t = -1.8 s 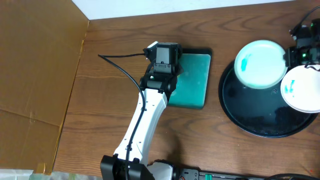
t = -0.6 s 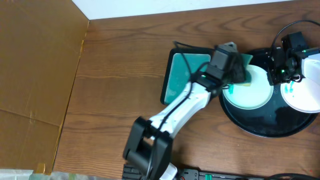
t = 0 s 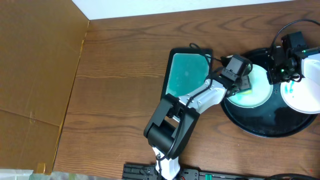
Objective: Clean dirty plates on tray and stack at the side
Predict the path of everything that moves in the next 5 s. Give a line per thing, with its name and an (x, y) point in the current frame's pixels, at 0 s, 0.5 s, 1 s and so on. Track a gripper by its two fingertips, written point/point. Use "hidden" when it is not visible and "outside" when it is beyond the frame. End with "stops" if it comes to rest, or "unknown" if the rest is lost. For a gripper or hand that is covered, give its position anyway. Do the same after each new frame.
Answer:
green and yellow sponge: (243, 84) (235, 78) (246, 82) (238, 85) (239, 80) (246, 74) (241, 72) (238, 74) (242, 81) (238, 78) (246, 72)
left gripper: (241, 81)/(246, 87) (232, 75)/(237, 80) (243, 80)/(247, 85) (236, 82)/(241, 88) (236, 78)/(241, 83) (243, 74)/(247, 80) (238, 72)/(241, 78) (235, 73)/(237, 79) (238, 77)/(239, 83) (234, 76)/(236, 81) (243, 70)/(244, 76)

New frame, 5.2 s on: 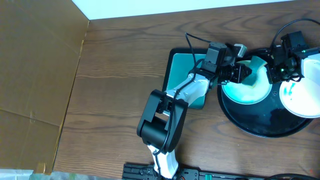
mint green plate: (247, 82) (247, 82) (247, 81) (247, 81) (249, 80) (251, 77) (254, 74) (254, 62) (263, 46) (266, 55) (271, 51)
green and yellow sponge: (254, 71) (239, 70) (236, 66) (241, 68) (237, 69) (222, 66) (206, 62) (184, 62) (176, 64) stops
left gripper: (250, 69)/(250, 74) (235, 70)/(237, 75) (232, 66)/(236, 71) (237, 69)/(240, 74) (233, 68)/(237, 74) (218, 65)/(222, 69) (203, 61)/(208, 65) (182, 61)/(187, 64) (174, 62)/(179, 66) stops
right gripper: (266, 73)/(270, 77) (266, 73)/(270, 77) (266, 73)/(270, 76) (266, 73)/(270, 76) (266, 71)/(270, 75) (266, 67)/(270, 71) (266, 63)/(270, 67) (260, 54)/(264, 54) (264, 38)/(267, 36) (265, 45)/(269, 42) (281, 46)/(285, 49)

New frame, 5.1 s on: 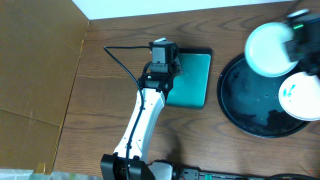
mint green plate: (272, 50) (319, 48) hidden hidden hidden hidden hidden hidden hidden hidden hidden
white plate: (305, 96) (305, 96) (305, 96) (305, 96) (305, 96) (305, 96) (305, 96) (304, 94) (286, 77) (266, 81) (258, 84)
green and yellow sponge: (175, 64) (175, 64) (175, 64) (175, 64) (175, 64) (175, 64) (175, 64) (175, 64) (176, 64) (195, 57) (227, 59)
left gripper: (173, 62)/(178, 66) (173, 62)/(178, 66) (173, 62)/(178, 66) (173, 62)/(178, 66) (173, 62)/(178, 66) (173, 62)/(178, 66) (173, 62)/(178, 66) (173, 62)/(178, 66) (174, 62)/(180, 66) (193, 57)/(197, 61) (223, 59)/(227, 64)
right gripper: (286, 46)/(290, 50) outside outside outside outside outside outside outside (307, 76)/(310, 80) (290, 80)/(293, 84) (281, 82)/(284, 85)

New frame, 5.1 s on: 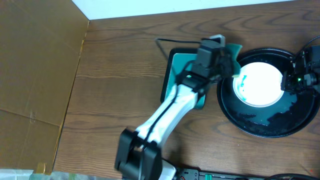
green and yellow sponge: (231, 60) (254, 69) (266, 78) (260, 85) (247, 82) (250, 76) (262, 71) (249, 72) (250, 73) (238, 62) (226, 51)
left gripper: (228, 60)/(232, 66) (251, 69)/(255, 75) (265, 79)/(268, 85) (259, 83)/(262, 88) (245, 79)/(249, 85) (247, 75)/(251, 81) (258, 71)/(260, 78) (246, 72)/(249, 78) (248, 72)/(251, 78) (235, 62)/(239, 68) (223, 52)/(227, 57)

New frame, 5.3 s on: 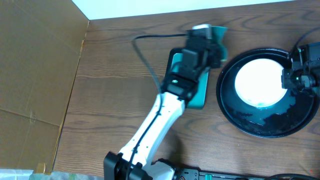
white plate: (261, 82) (267, 70) (273, 58) (275, 70) (293, 55) (319, 50) hidden hidden hidden hidden hidden
green and yellow sponge: (218, 44) (200, 53) (183, 62) (180, 64) (180, 64) (180, 64) (181, 68) (182, 71) (183, 75) (183, 78) (183, 80)
left gripper: (214, 46)/(219, 51) (197, 53)/(203, 57) (180, 60)/(186, 64) (177, 61)/(182, 66) (177, 61)/(182, 66) (177, 61)/(182, 66) (178, 65)/(184, 68) (179, 68)/(185, 71) (179, 71)/(186, 73) (176, 69)/(187, 71) (170, 68)/(185, 69)
right gripper: (282, 78)/(285, 82) (279, 63)/(282, 64) (276, 49)/(280, 47) (277, 62)/(281, 60) (305, 55)/(308, 58) outside outside outside outside outside outside

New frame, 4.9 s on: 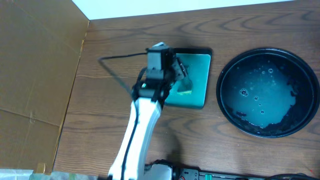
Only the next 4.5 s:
left gripper: (173, 67)/(187, 69) (162, 70)/(177, 71) (162, 70)/(177, 71) (162, 70)/(177, 71) (162, 70)/(177, 71) (162, 70)/(177, 71) (162, 70)/(177, 71) (162, 70)/(177, 71) (161, 78)/(175, 79) (161, 103)/(180, 103)
right gripper: outside outside outside outside (313, 90)/(319, 91) (314, 100)/(319, 102) (310, 103)/(319, 104) stops

